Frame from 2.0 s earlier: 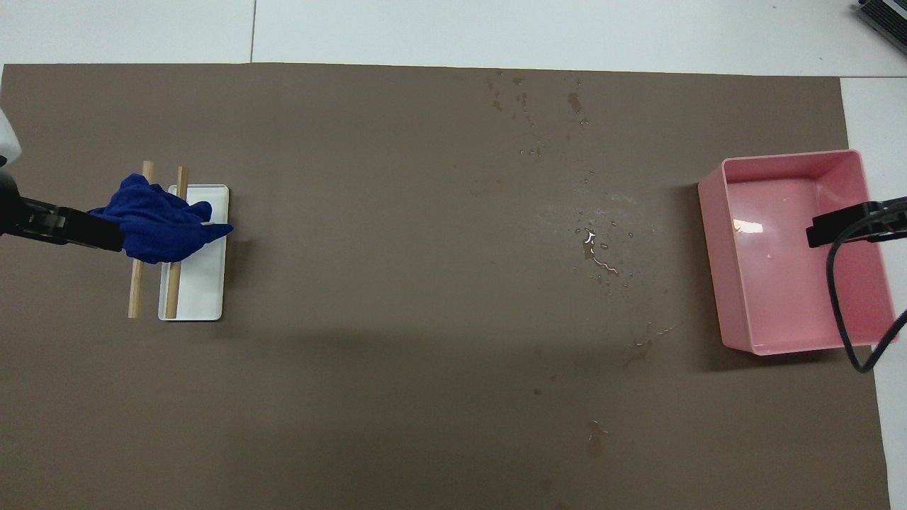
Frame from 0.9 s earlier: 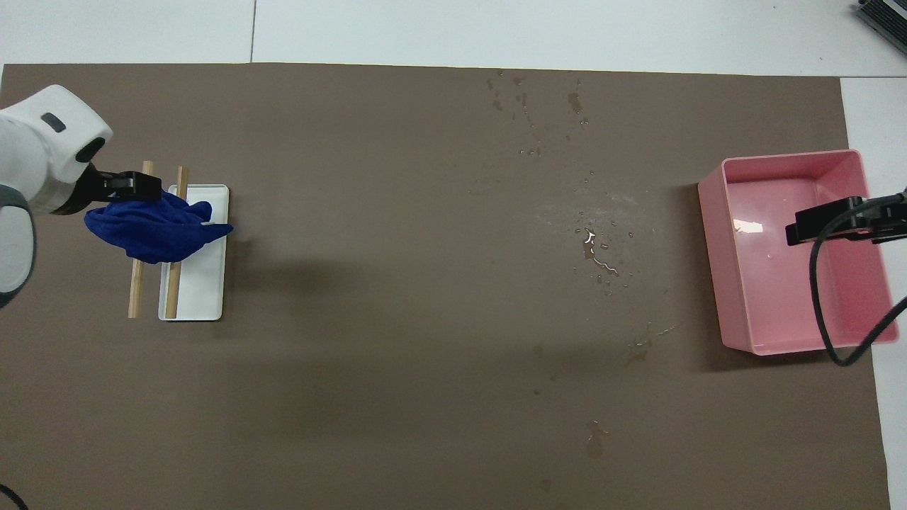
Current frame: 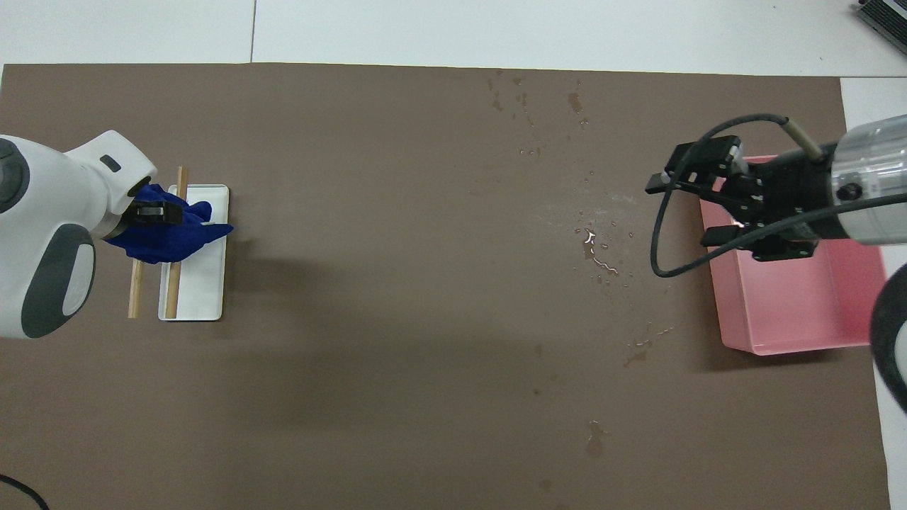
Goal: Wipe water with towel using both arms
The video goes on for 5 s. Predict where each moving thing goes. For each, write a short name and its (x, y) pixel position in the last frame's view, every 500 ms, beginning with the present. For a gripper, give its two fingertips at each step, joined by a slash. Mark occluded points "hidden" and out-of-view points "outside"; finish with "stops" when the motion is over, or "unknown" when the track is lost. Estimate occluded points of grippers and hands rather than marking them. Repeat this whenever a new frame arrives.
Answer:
blue towel: (160, 222) (166, 225) (193, 213) (312, 218) (405, 220) (420, 242) (437, 252) (438, 252) (440, 263) (492, 301) (621, 273)
robot's left gripper: (163, 214)/(106, 215) (137, 212)/(126, 213) (167, 195)/(159, 200) (292, 191)/(289, 200) (395, 211)/(394, 221) (403, 234)/(402, 244) (427, 243)/(425, 253) (428, 229)/(427, 239) (429, 232)/(427, 242) (394, 175)/(382, 237) (294, 140)/(250, 194)
robot's right gripper: (639, 224)/(602, 160) (593, 227)/(578, 154) (527, 253)/(512, 183) (487, 266)/(470, 197) (449, 283)/(429, 219) (454, 277)/(435, 212) (448, 271)/(441, 201) (441, 254)/(437, 215) (445, 253)/(441, 238) (505, 299)/(496, 291) (622, 270)/(611, 268)

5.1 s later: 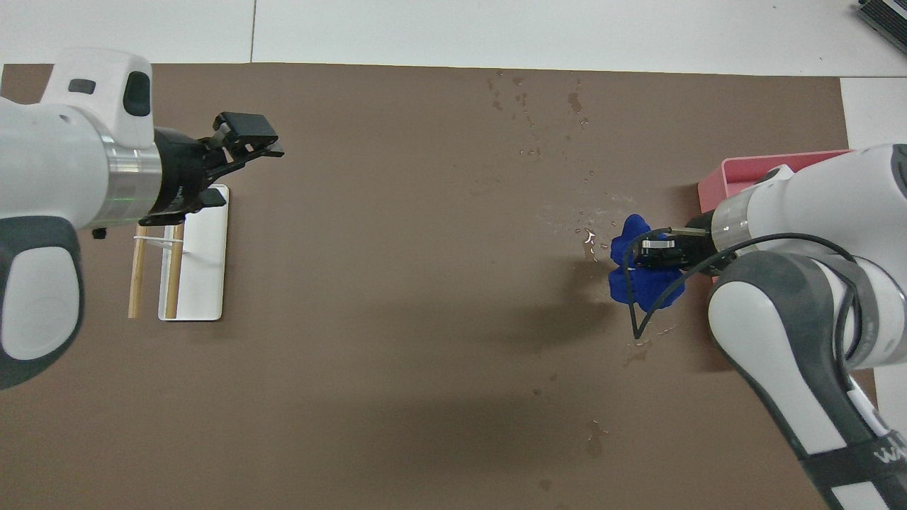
blue towel: (646, 265) (607, 269) (594, 259) (590, 229) (586, 206) (585, 204) (588, 227) (591, 240) (594, 247) (596, 253) (598, 259)
robot's left gripper: (272, 145)/(220, 191) (149, 194)/(74, 200) (121, 255)/(43, 245) (108, 248)/(25, 235) (110, 248)/(27, 237) (110, 253)/(27, 243) stops
robot's right gripper: (644, 265)/(633, 263) (603, 253)/(593, 253) (594, 230)/(585, 231) (592, 188)/(583, 189) (584, 170)/(575, 172) (579, 178)/(570, 180) (585, 207)/(576, 210) (596, 244)/(588, 246) stops

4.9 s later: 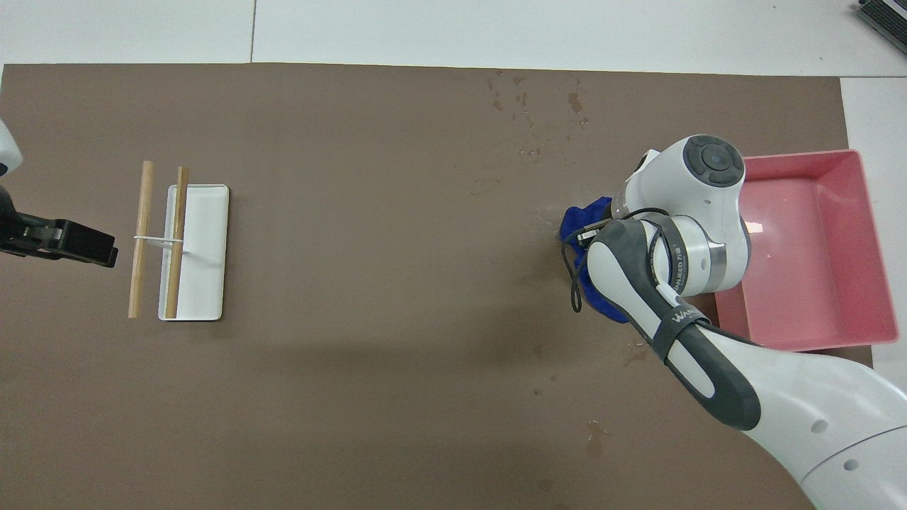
blue towel: (598, 259) (600, 261) (603, 263) (605, 265) (609, 275) (630, 299) (694, 291) (801, 261) (841, 228) (817, 236) (775, 255)
robot's right gripper: (597, 243)/(588, 245) (597, 256)/(588, 258) (597, 256)/(588, 258) (598, 258)/(590, 259) (625, 307)/(616, 308) (631, 316)/(623, 317) (695, 290)/(685, 293) (820, 256)/(810, 262) (873, 220)/(863, 229) (847, 224)/(829, 240) (900, 200)/(844, 240)

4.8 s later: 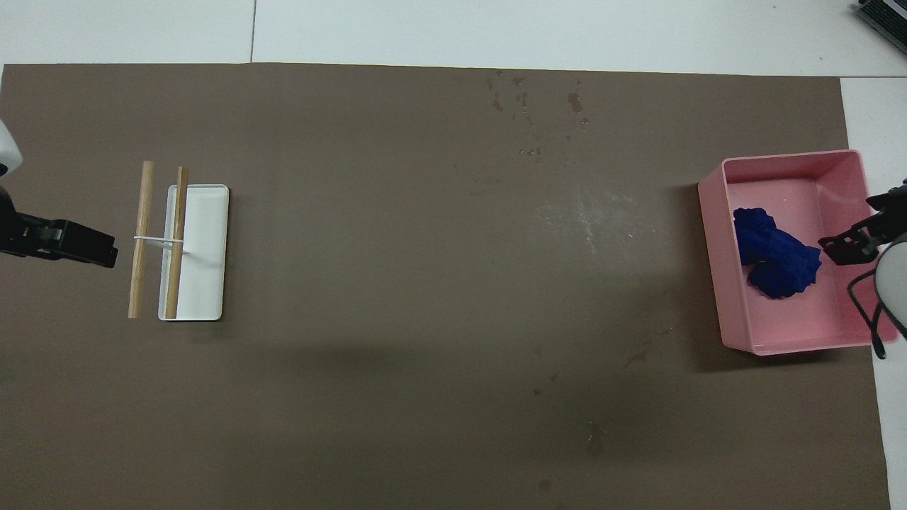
robot's right gripper: (870, 207)/(828, 243) outside/(867, 224) (906, 198)/(829, 228) (884, 209)/(806, 236) (862, 211)/(788, 233) (851, 212)/(779, 233) (850, 216)/(778, 237) (841, 220)/(770, 243) (848, 223)/(775, 246) stops

